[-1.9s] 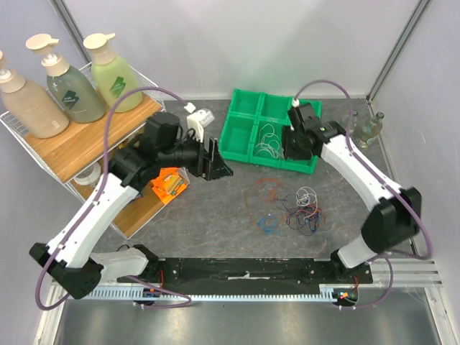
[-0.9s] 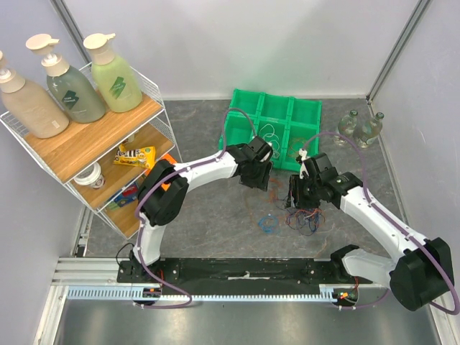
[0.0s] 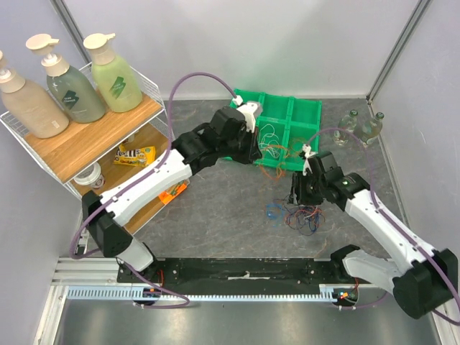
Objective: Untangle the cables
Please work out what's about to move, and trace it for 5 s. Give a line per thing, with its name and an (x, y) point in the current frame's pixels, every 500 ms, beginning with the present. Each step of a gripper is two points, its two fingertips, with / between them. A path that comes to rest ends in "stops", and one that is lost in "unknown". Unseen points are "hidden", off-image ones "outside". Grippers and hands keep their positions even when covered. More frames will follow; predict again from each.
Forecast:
orange cable: (274, 160) (287, 150) (293, 147) (289, 152) (282, 159) (274, 167) (272, 166) (272, 163) (275, 156) (293, 136) (301, 134)
light blue cable: (275, 212) (271, 200) (260, 196) stops
robot's left gripper: (261, 156)/(261, 156) (273, 137)/(273, 137) (277, 125)/(277, 125) (273, 124)/(273, 124) (266, 135)/(266, 135) (265, 146)/(265, 146) (264, 152)/(264, 152) (265, 153)/(265, 153) (247, 141)/(262, 148) (240, 141)/(255, 148) (238, 142)/(252, 149)
robot's right gripper: (289, 202)/(298, 202) (289, 171)/(301, 169) (274, 154)/(286, 149) (303, 136)/(322, 133) (281, 111)/(299, 109) (270, 140)/(281, 138) (275, 150)/(287, 147) (277, 162)/(281, 161) (288, 143)/(288, 143) (300, 120)/(300, 120) (318, 109)/(318, 109)

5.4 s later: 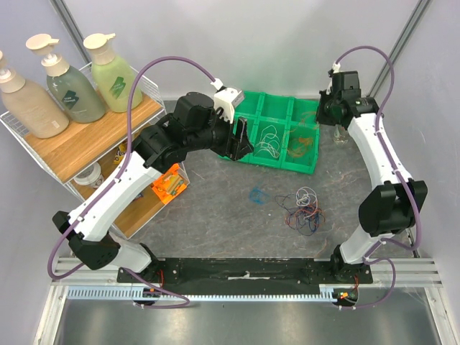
orange cable: (302, 139) (301, 147) (299, 148) stops
light blue cable: (258, 196) (258, 196) (258, 196) (258, 196) (258, 196) (258, 196) (258, 196) (258, 196) (265, 192) (269, 183) (271, 181)
robot's left gripper: (238, 141)/(252, 148) (238, 140)/(253, 147) (242, 139)/(256, 146) (240, 141)/(254, 149) (242, 148)/(256, 155) (250, 174)/(261, 179) (251, 198)/(258, 200) (255, 197)/(257, 197) (260, 191)/(260, 191) (265, 183)/(265, 183) (267, 179)/(267, 179)
robot's right gripper: (319, 120)/(319, 120) (330, 128)/(330, 128) (299, 136)/(299, 136) (307, 146)/(307, 146) (296, 143)/(301, 144) (301, 157)/(312, 157) (298, 193)/(308, 194) (298, 193)/(307, 195) (286, 189)/(295, 191) (281, 175)/(292, 177) (273, 179)/(279, 180)

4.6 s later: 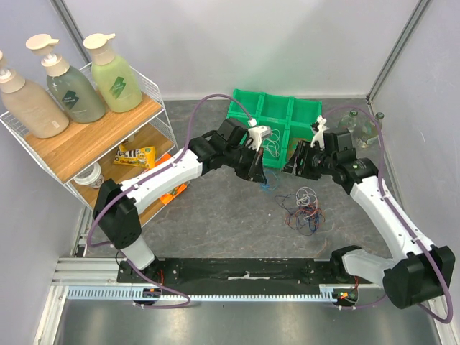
light blue cable: (270, 182) (272, 180) (280, 175) (264, 181) (265, 186) (263, 192) (269, 190) (270, 193) (270, 192) (268, 180) (267, 162)
robot's left gripper: (266, 182)/(266, 182) (267, 178)/(267, 178) (265, 174)/(265, 174) (255, 166)/(255, 166) (254, 167)/(254, 167) (263, 178)/(263, 178) (263, 179)/(263, 179) (263, 179)/(263, 179) (263, 179)/(263, 179) (260, 182)/(260, 182) (259, 176)/(262, 177)
robot's right gripper: (282, 171)/(292, 173) (276, 180)/(278, 180) (304, 169)/(304, 169) (341, 166)/(347, 166) (295, 170)/(306, 167) (269, 177)/(275, 171) (278, 176)/(285, 170) (275, 180)/(281, 175) (273, 180)/(274, 179) (278, 159)/(278, 159) (275, 141)/(275, 141)

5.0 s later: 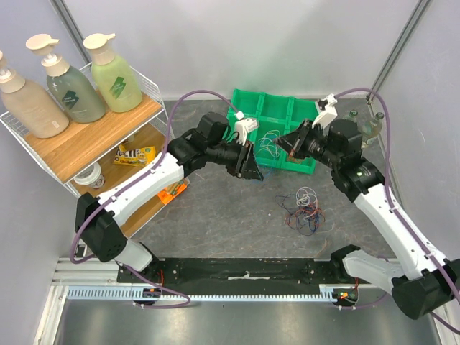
light blue cable: (267, 162) (259, 145) (241, 137) (234, 140) (234, 140) hidden hidden hidden hidden hidden (234, 140)
red-orange cable: (305, 216) (305, 216) (305, 216) (305, 216) (305, 216) (305, 216) (293, 214) (280, 211) (269, 208) stops
white cable: (306, 199) (306, 199) (306, 199) (306, 199) (306, 199) (306, 199) (294, 197) (281, 195) (269, 193) stops
dark blue cable: (302, 216) (302, 216) (302, 216) (302, 216) (302, 216) (302, 216) (290, 213) (278, 210) (267, 208) stops
robot's left gripper: (259, 176)/(262, 178) (214, 140)/(232, 152) (197, 147)/(215, 159) (200, 147)/(219, 158) (230, 149)/(247, 159) (253, 178)/(267, 181) (253, 182)/(267, 184) (250, 189)/(263, 191) (258, 200)/(268, 204) (264, 203)/(272, 210) (263, 201)/(269, 207)
robot's right gripper: (275, 140)/(275, 140) (266, 126)/(266, 126) (257, 121)/(257, 121) (235, 125)/(247, 124) (279, 140)/(294, 140) (317, 186)/(335, 193) (293, 211)/(296, 212) (271, 200)/(282, 201) (285, 195)/(291, 197) stops

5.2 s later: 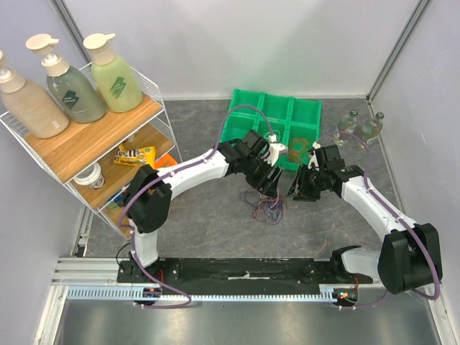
red-orange cable: (269, 208) (269, 208) (269, 207) (265, 196) (266, 174) (257, 128) (238, 101) (251, 134) (263, 162) (260, 160) (258, 158)
dark blue cable: (265, 206) (265, 206) (265, 206) (266, 204) (265, 202) (261, 203) (256, 205) stops
robot's left gripper: (265, 189)/(275, 197) (273, 190)/(283, 194) (277, 193)/(280, 194) (278, 183)/(278, 183) (278, 170)/(278, 170) (258, 113)/(258, 113) (255, 90)/(255, 90) (257, 121)/(257, 121) (267, 145)/(267, 145) (268, 146)/(268, 146) (265, 144)/(265, 144)
robot's right gripper: (287, 196)/(293, 198) (295, 196)/(301, 199) (296, 197)/(302, 200) (283, 192)/(293, 196) (265, 187)/(271, 189) (283, 198)/(293, 202) (281, 178)/(294, 179) (279, 142)/(291, 139) (273, 142)/(283, 135) (266, 141)/(274, 134) (268, 143)/(278, 134)

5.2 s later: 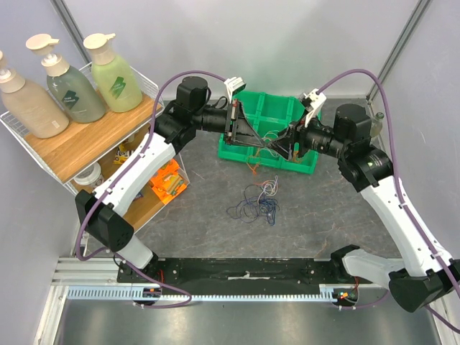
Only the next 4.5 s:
red-orange cable: (257, 157) (260, 159) (266, 158) (279, 154) (292, 150) (297, 148) stops
robot's left gripper: (264, 145)/(264, 145) (264, 147)/(264, 147) (264, 147)/(264, 147) (252, 151)/(260, 148) (238, 149)/(247, 148) (234, 153)/(243, 153) (233, 153)/(243, 153) (233, 155)/(243, 154) (234, 169)/(247, 170) (237, 201)/(249, 203)
robot's right gripper: (268, 144)/(277, 134) (267, 139)/(269, 138) (267, 135)/(267, 135) (276, 126)/(276, 126) (308, 132)/(308, 132) (318, 125)/(318, 125) (313, 128)/(313, 128) (310, 142)/(310, 142) (310, 138)/(319, 138) (272, 202)/(281, 201)

